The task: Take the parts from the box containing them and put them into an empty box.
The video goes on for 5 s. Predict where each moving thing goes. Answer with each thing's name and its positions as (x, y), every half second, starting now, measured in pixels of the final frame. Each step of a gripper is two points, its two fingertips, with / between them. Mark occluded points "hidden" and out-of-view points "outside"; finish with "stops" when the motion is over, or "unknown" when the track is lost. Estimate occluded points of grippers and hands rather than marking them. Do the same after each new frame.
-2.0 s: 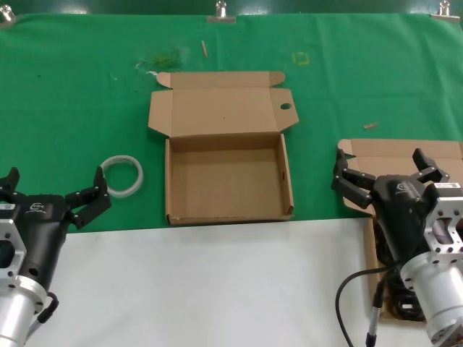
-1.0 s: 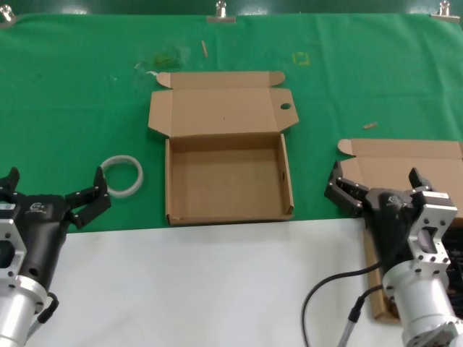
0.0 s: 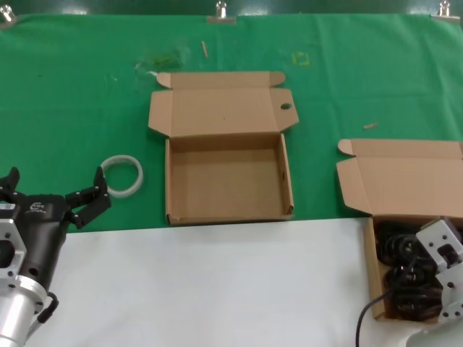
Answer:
bundled black power cable: (433, 253) (433, 253) (433, 253) (433, 253) (437, 248) (443, 233) (417, 194) (329, 159) (250, 148) (226, 154) (226, 158)
right gripper: (404, 267)/(453, 233) (409, 271)/(451, 236) (416, 273)/(451, 238) (429, 262)/(446, 245) (436, 253)/(445, 244) (440, 239)/(449, 229) (416, 198)/(426, 189) (331, 164)/(340, 154) (254, 154)/(263, 145) (232, 160)/(240, 151) (211, 167)/(242, 152)

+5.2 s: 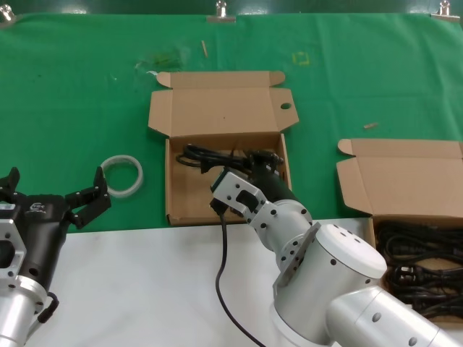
bundled black power cable: (229, 159) (232, 170) stops
right gripper: (203, 170)/(246, 152) (216, 177)/(259, 142) (232, 167)/(286, 128) (252, 154)/(320, 120) (280, 143)/(355, 122) (307, 143)/(384, 132) (330, 148)/(408, 145) (340, 150)/(417, 150) stops

